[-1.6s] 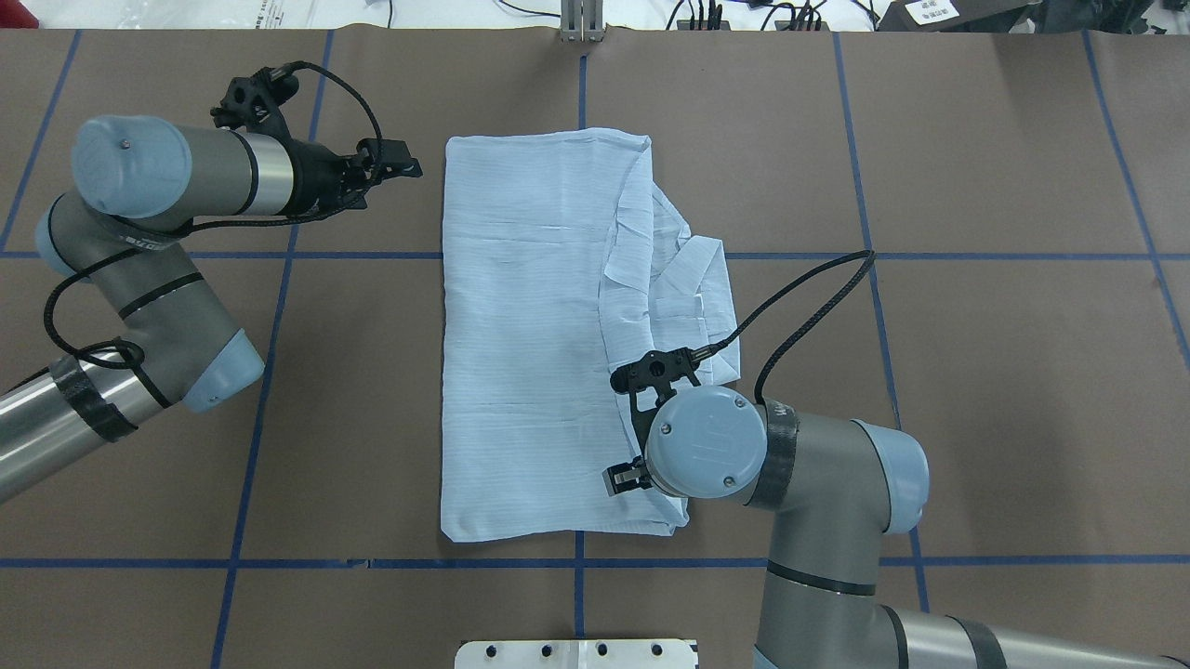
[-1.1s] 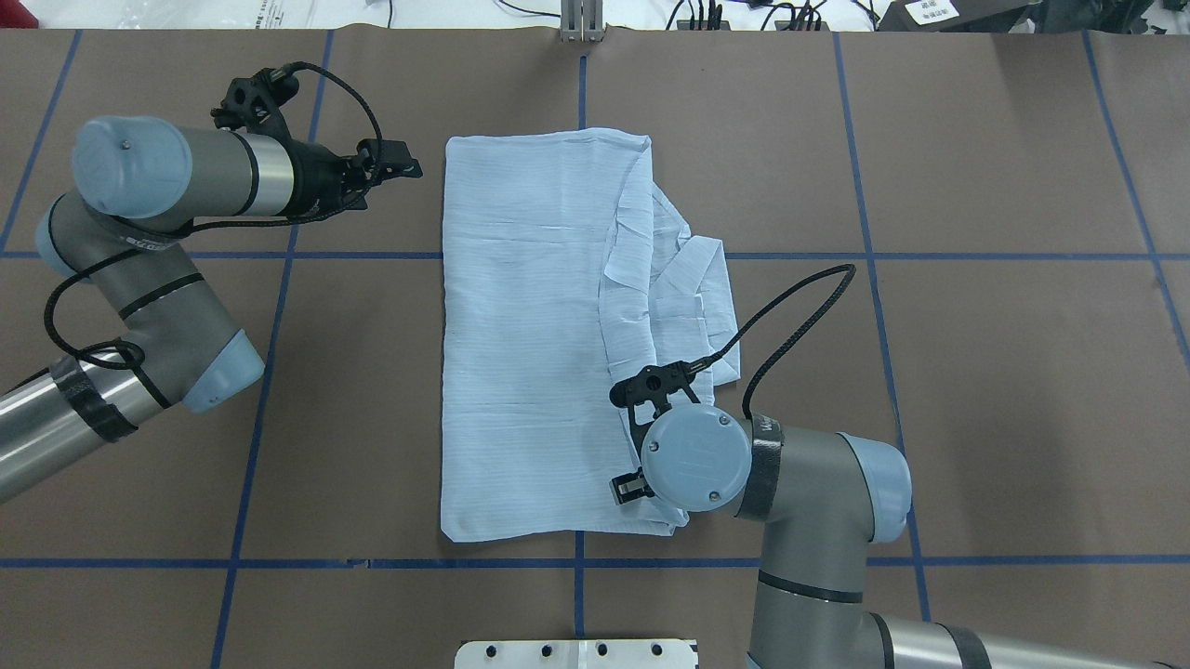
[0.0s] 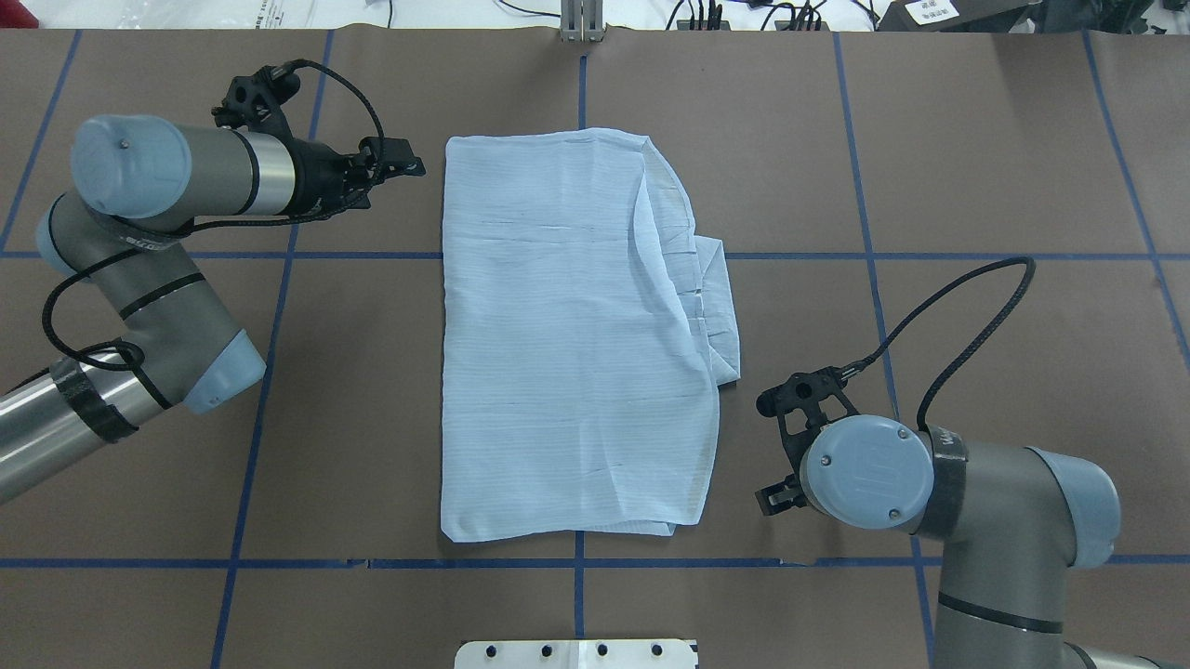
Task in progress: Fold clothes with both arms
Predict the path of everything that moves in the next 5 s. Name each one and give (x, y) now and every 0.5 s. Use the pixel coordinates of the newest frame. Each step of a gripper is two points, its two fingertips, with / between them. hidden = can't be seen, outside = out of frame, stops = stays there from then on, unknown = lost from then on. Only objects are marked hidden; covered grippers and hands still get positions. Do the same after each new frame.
robot's left gripper: (371, 198)/(422, 169) (373, 195)/(424, 166) (366, 198)/(417, 169) (361, 201)/(412, 172) (365, 200)/(415, 170) (365, 200)/(415, 170) (361, 201)/(412, 171) (359, 201)/(410, 172) (364, 207)/(414, 176) (360, 308)/(410, 274) (389, 446)/(437, 404)
robot's right gripper: (784, 493)/(854, 467) (730, 495)/(804, 481) (648, 490)/(714, 530) (648, 467)/(683, 535) (652, 462)/(680, 530) (652, 470)/(680, 536) (650, 483)/(676, 542) (658, 506)/(667, 526) (661, 515)/(661, 516) (669, 519)/(670, 519) (669, 522)/(669, 522)

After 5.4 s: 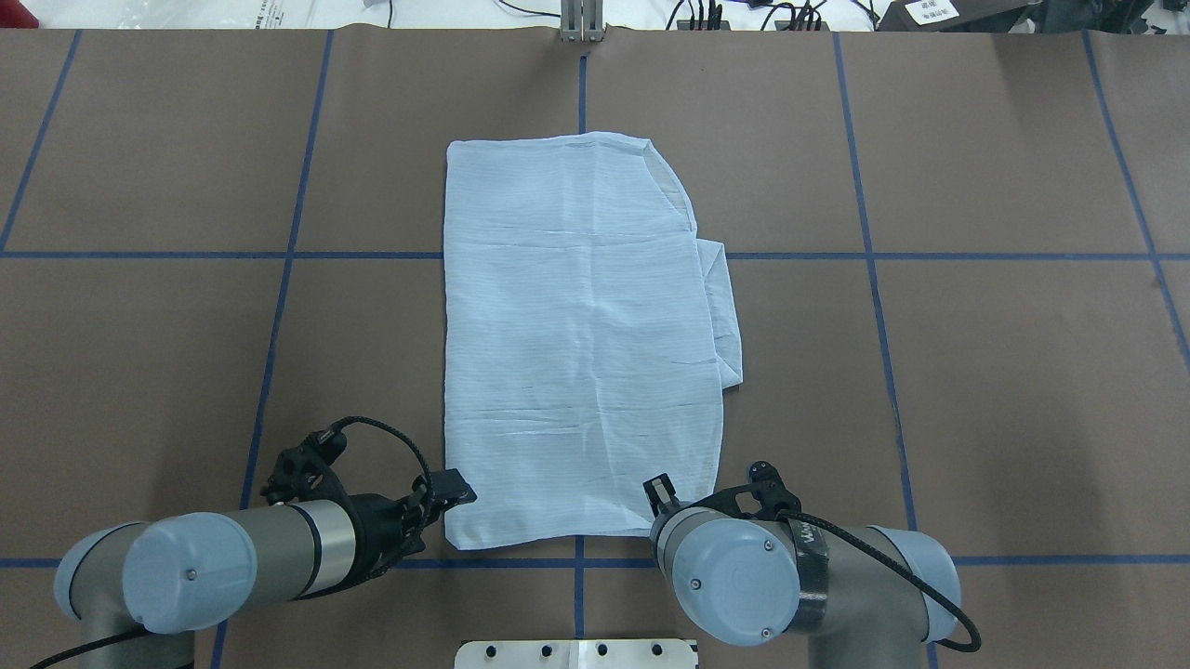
light blue shirt: (580, 340) (580, 340) (580, 340) (580, 340) (584, 359) (591, 385) (594, 367) (595, 336) (592, 315) (583, 296) (576, 281)
robot's left gripper: (422, 535)/(470, 490) (432, 555)/(474, 516) (442, 547)/(466, 524) (456, 535)/(456, 535) (462, 542)/(462, 542) (460, 575)/(460, 575) (466, 520)/(467, 520) (482, 356)/(482, 356) (474, 253)/(475, 253) (474, 213)/(474, 213) (468, 198)/(469, 197)
robot's right gripper: (668, 525)/(668, 525) (668, 525)/(668, 525) (668, 525)/(668, 526) (669, 526)/(669, 526) (662, 540)/(663, 540) (671, 586)/(671, 586) (696, 501)/(696, 501) (689, 370)/(689, 371) (657, 259)/(657, 260) (642, 229)/(642, 229) (641, 209)/(641, 209)

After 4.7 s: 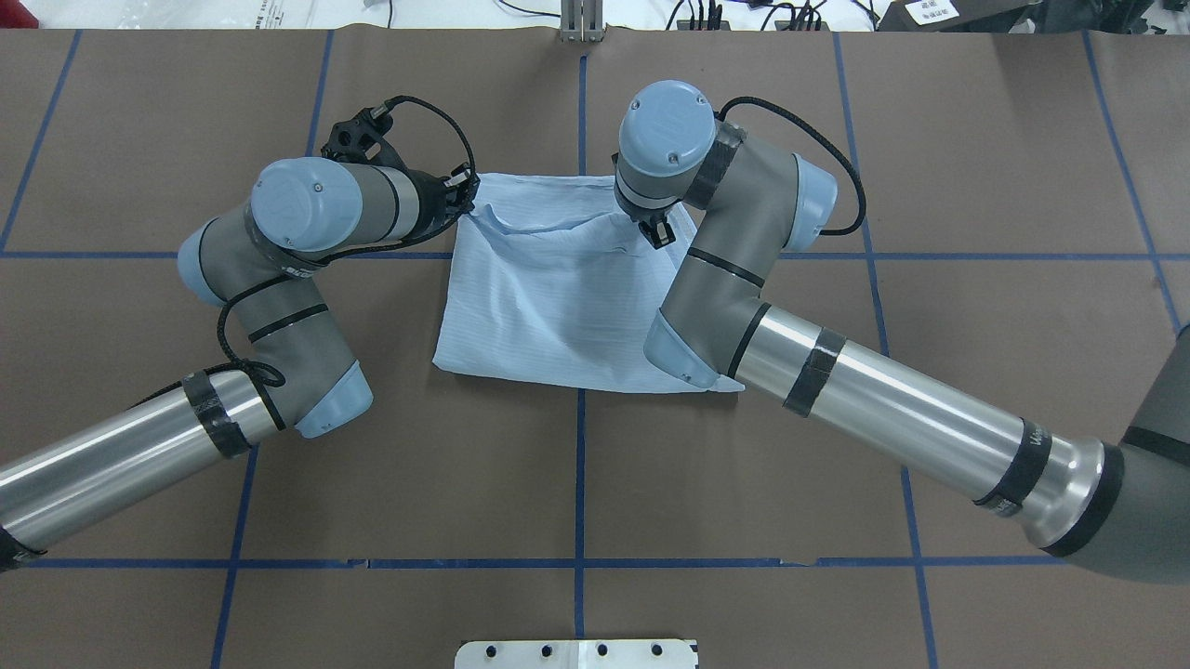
robot's left gripper: (468, 204)/(469, 204) (469, 191)/(469, 191) (443, 171)/(460, 159) (385, 151)/(422, 132) (201, 142)/(242, 143) outside/(28, 143) outside outside outside outside outside
robot's right gripper: (638, 216)/(638, 216) (642, 208)/(642, 209) (643, 175)/(663, 209) (721, 156)/(761, 205) (913, 156)/(972, 185) (1107, 170)/(1176, 175) outside outside outside outside outside

